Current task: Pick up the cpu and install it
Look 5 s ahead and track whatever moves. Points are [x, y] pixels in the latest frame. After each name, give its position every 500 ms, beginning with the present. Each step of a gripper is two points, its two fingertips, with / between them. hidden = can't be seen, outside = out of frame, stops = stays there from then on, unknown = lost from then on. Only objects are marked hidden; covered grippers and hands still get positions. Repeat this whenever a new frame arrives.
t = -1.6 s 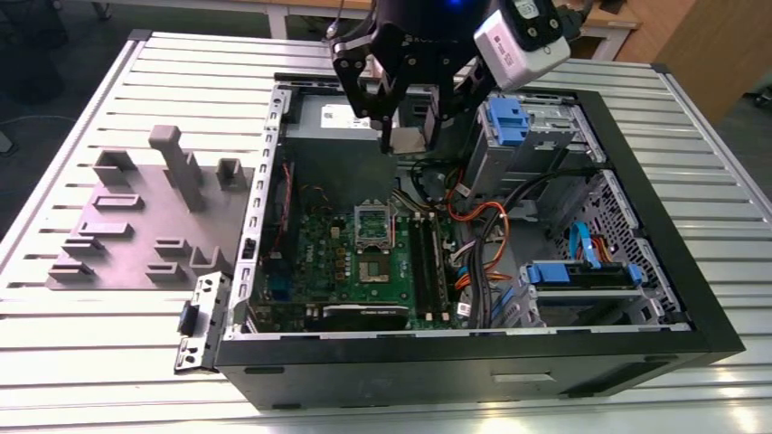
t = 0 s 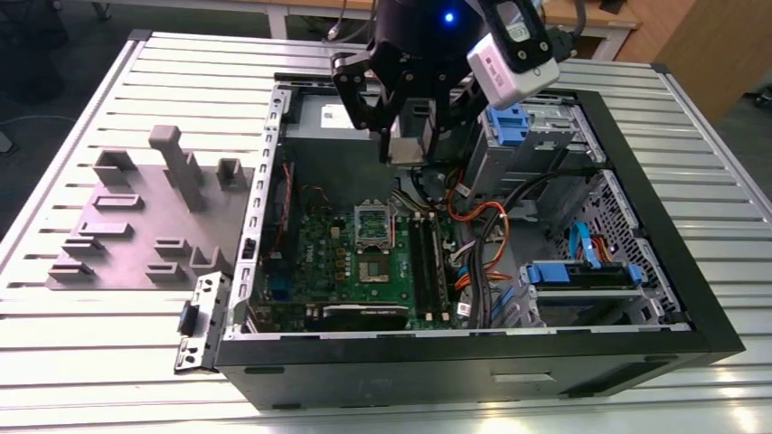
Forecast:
square silver CPU: [405, 151] [405, 152] [405, 153] [404, 153] [404, 154] [404, 155] [404, 155] [404, 155] [403, 159] [402, 165] [400, 171]
gripper: [426, 157]/[387, 159] [426, 158]/[387, 160] [426, 159]/[387, 160] [426, 159]/[387, 161] [426, 162]/[387, 163] [425, 163]/[387, 164] [425, 163]/[387, 165] [425, 163]/[387, 165] [424, 165]/[386, 167] [423, 172]/[385, 174] [421, 180]/[383, 181]

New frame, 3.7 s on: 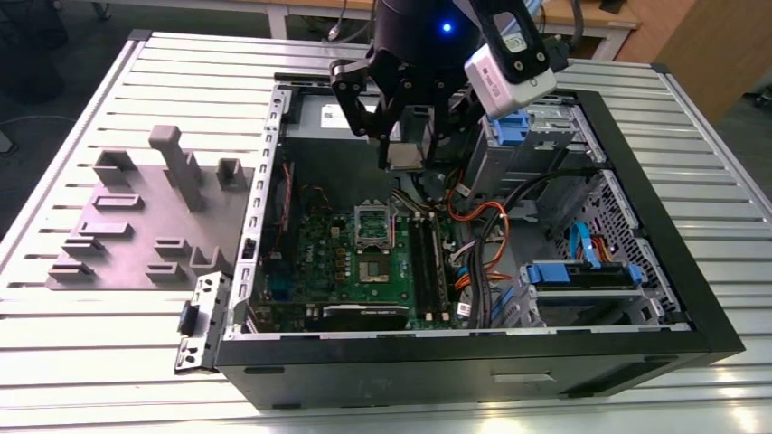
square silver CPU: [404, 156] [402, 162] [401, 168] [399, 174] [399, 174] [399, 174] [399, 174] [398, 178] [397, 183] [397, 188] [395, 193]
gripper: [425, 163]/[387, 165] [424, 168]/[386, 169] [422, 176]/[384, 178] [420, 182]/[383, 183] [420, 183]/[383, 183] [420, 183]/[383, 183] [420, 183]/[383, 183] [420, 185]/[383, 185] [419, 191]/[382, 190] [418, 196]/[382, 196] [417, 202]/[382, 201]

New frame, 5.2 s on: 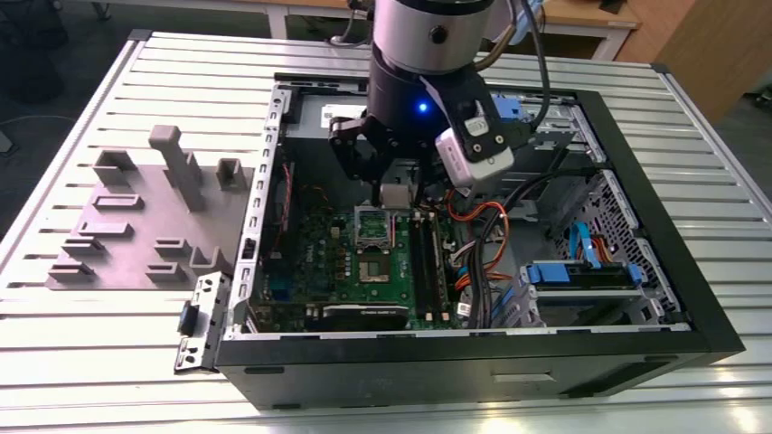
square silver CPU: [394, 195] [394, 199] [393, 203] [393, 206] [393, 207] [393, 208] [392, 212] [391, 216] stops
gripper: [416, 204]/[381, 203] [415, 209]/[381, 208] [414, 212]/[381, 212] [414, 213]/[381, 213] [414, 213]/[381, 213] [414, 214]/[381, 213] [413, 218]/[380, 218] [411, 225]/[378, 225] stops

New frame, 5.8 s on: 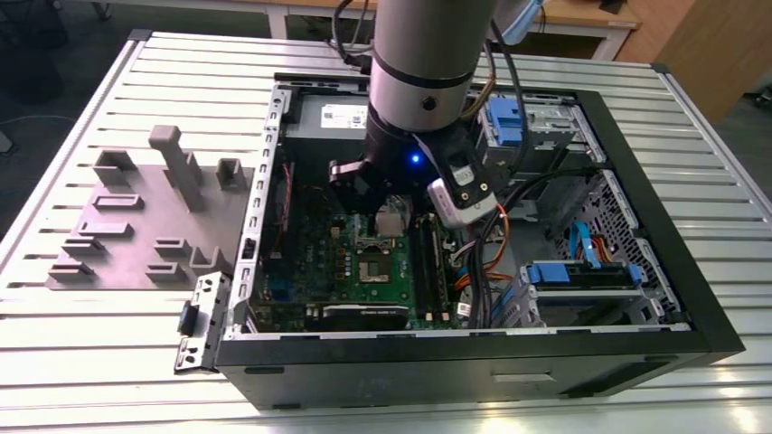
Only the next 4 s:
square silver CPU: [390, 224] [389, 227] [388, 229] [387, 230] [387, 231] [387, 232] [385, 237] [384, 241] [382, 246]
gripper: [410, 231]/[378, 232] [409, 234]/[377, 235] [408, 236]/[377, 237] [408, 237]/[377, 238] [408, 237]/[377, 238] [408, 238]/[377, 239] [406, 242]/[375, 243] [405, 248]/[374, 249] [403, 252]/[372, 253]

